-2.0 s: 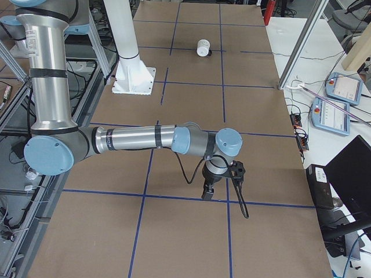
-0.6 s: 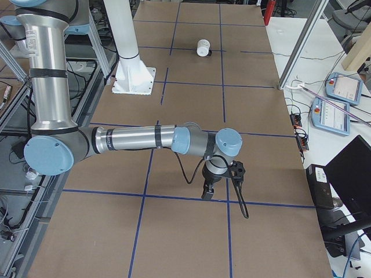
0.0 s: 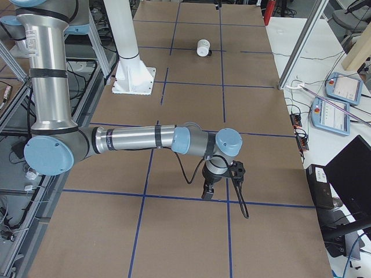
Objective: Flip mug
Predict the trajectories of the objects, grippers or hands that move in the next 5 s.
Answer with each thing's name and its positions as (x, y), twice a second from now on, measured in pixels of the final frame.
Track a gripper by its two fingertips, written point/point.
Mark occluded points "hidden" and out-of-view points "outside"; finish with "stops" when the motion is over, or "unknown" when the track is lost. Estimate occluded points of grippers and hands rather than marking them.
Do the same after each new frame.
robot's left gripper: (218, 10)/(215, 12) (214, 17)/(213, 18) (212, 21)/(212, 20) (210, 28)/(212, 25) (209, 34)/(210, 30) (207, 42)/(209, 38) (205, 45)/(206, 42) (201, 47)/(202, 44) (202, 48)/(202, 44) (202, 49)/(202, 47) (201, 49)/(201, 49)

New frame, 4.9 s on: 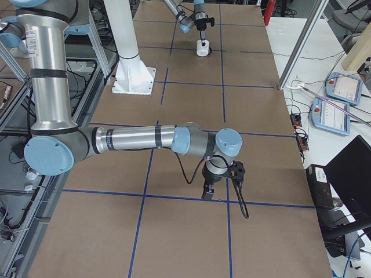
white mug with black handle: (203, 48) (203, 48) (203, 47) (209, 51) (214, 54) (210, 63) (203, 73) (201, 75) (199, 77) stops
robot's left gripper: (201, 49)/(201, 48) (200, 49)/(200, 48) (202, 49)/(202, 49) (208, 52)/(208, 52) (214, 58)/(214, 58) (208, 69)/(208, 69) (203, 79)/(203, 79) (200, 81)/(200, 81) (197, 83)/(197, 84) (197, 84)/(197, 84) (197, 81)/(197, 86)

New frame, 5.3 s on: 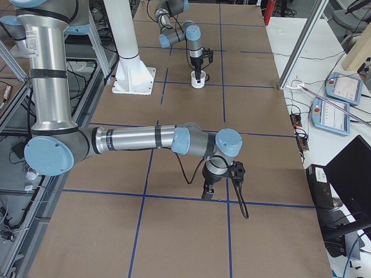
robot's left gripper: (198, 76)/(197, 84) (201, 57)/(200, 64) (211, 41)/(208, 47) (223, 28)/(219, 34) (226, 16)/(222, 21) (219, 5)/(216, 10) outside/(210, 2) outside/(208, 1) stops

